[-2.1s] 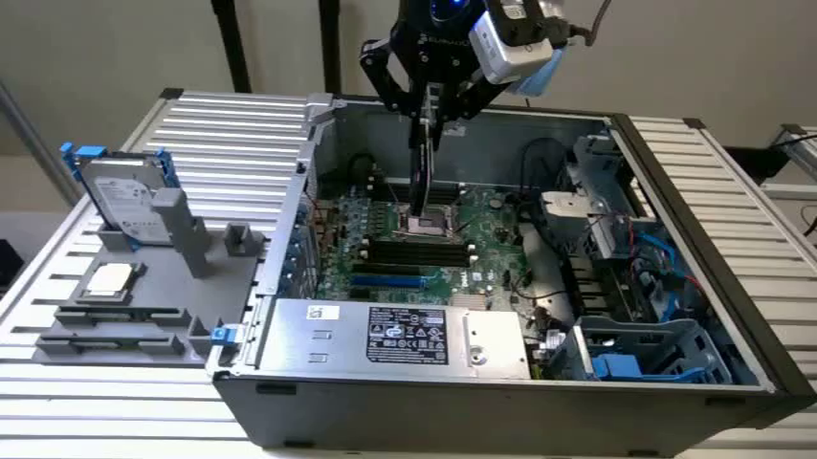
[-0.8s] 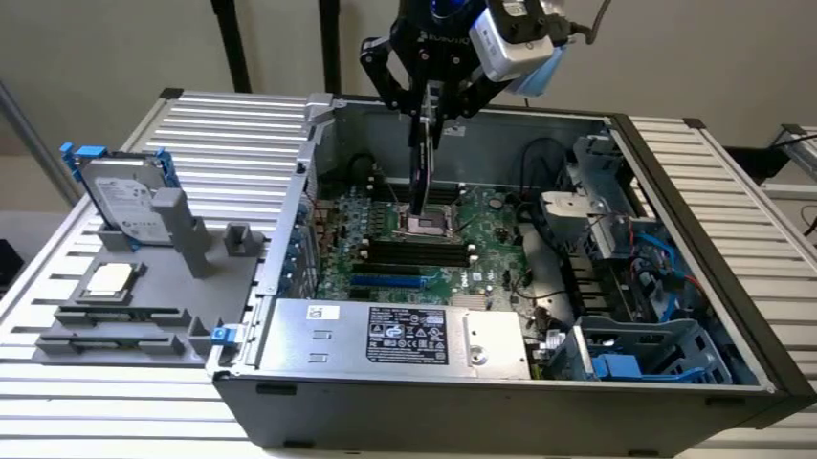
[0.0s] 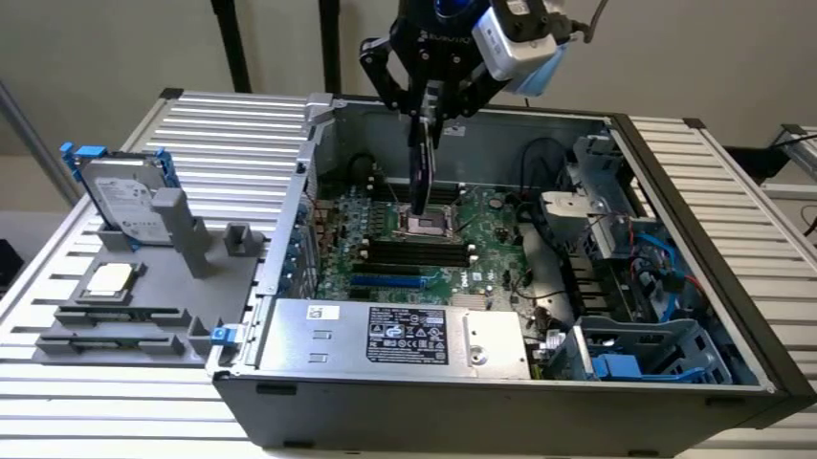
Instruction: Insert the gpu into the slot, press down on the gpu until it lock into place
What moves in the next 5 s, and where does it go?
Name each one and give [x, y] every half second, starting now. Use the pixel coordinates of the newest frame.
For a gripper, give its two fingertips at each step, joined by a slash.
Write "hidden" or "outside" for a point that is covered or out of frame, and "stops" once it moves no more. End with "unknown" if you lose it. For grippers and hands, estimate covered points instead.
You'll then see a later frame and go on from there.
gripper: [429, 141]/[413, 140] [428, 141]/[412, 140] [426, 141]/[411, 141] [425, 141]/[410, 143] [425, 143]/[410, 145] [425, 145]/[411, 148] [425, 148]/[412, 153] [425, 152]/[412, 157] [424, 155]/[413, 161] [424, 159]/[414, 165] [423, 162]/[414, 170]

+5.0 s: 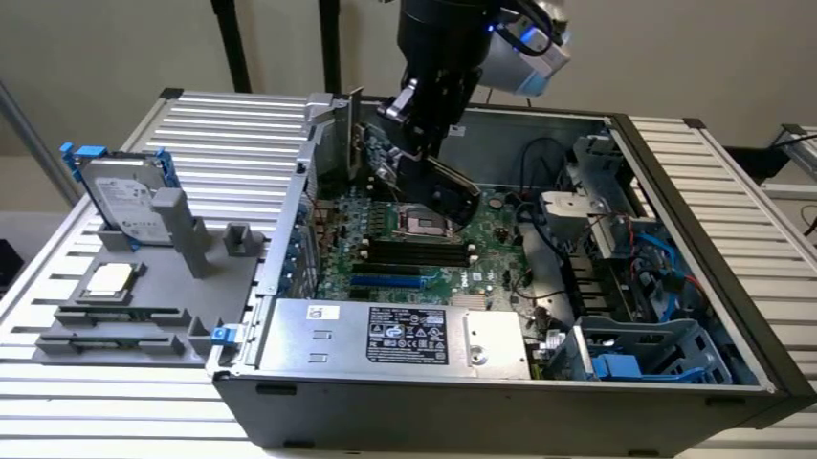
graphics card: [412, 172] [411, 176] [411, 180] [410, 185] [409, 191] [409, 195] [408, 201] [408, 208] [408, 214] [405, 220] [402, 226]
gripper: [423, 162]/[414, 170] [423, 166]/[415, 174] [422, 170]/[415, 178] [421, 174]/[416, 183] [419, 178]/[416, 188] [419, 182]/[417, 192] [418, 187]/[417, 197] [417, 190]/[418, 200] [418, 202]/[419, 213] [417, 211]/[418, 222] [415, 214]/[415, 225]

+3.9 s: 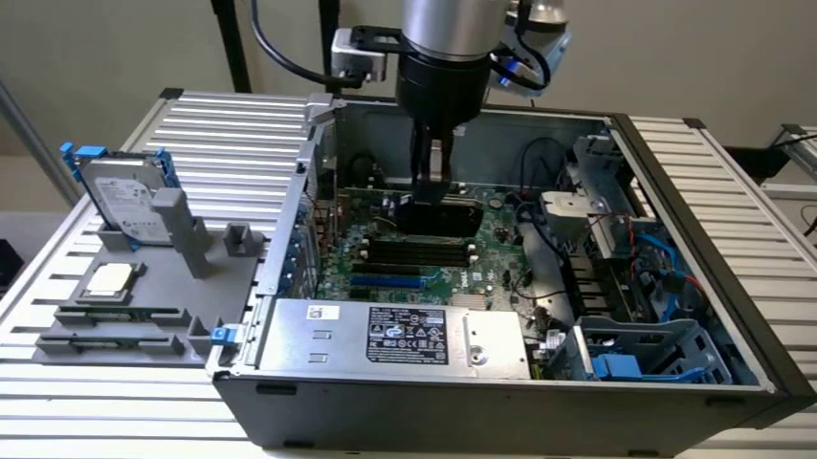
graphics card: [408, 213] [406, 219] [403, 225] [400, 230] [397, 236] [394, 240] [391, 244] [388, 245] stops
gripper: [418, 199]/[418, 210] [417, 211]/[418, 222] [416, 213]/[416, 224] [412, 218]/[412, 229] [407, 222]/[407, 233] [403, 226]/[402, 237] [400, 229]/[399, 240] [397, 231]/[396, 242] [397, 232]/[396, 243] stops

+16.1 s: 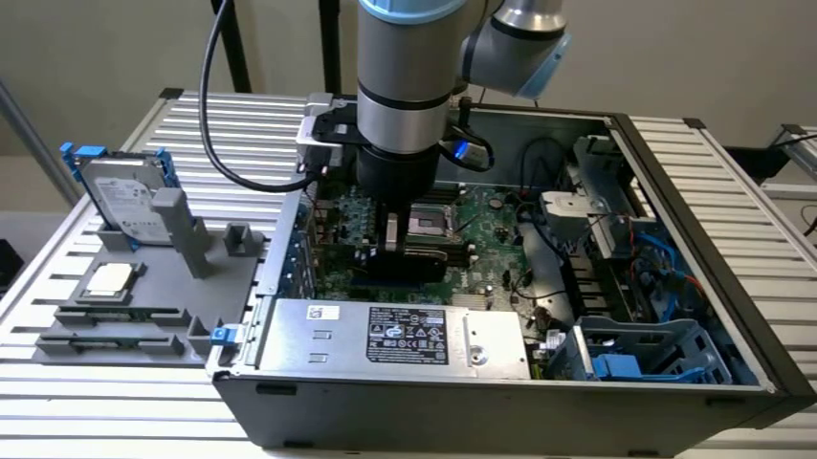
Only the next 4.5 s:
gripper: [388, 250]/[387, 261] [388, 250]/[387, 261] [388, 250]/[387, 261] [387, 251]/[387, 262] [387, 252]/[387, 262] [387, 252]/[387, 263] [388, 253]/[388, 263] [389, 250]/[388, 266] [389, 240]/[388, 261] [389, 230]/[388, 249]

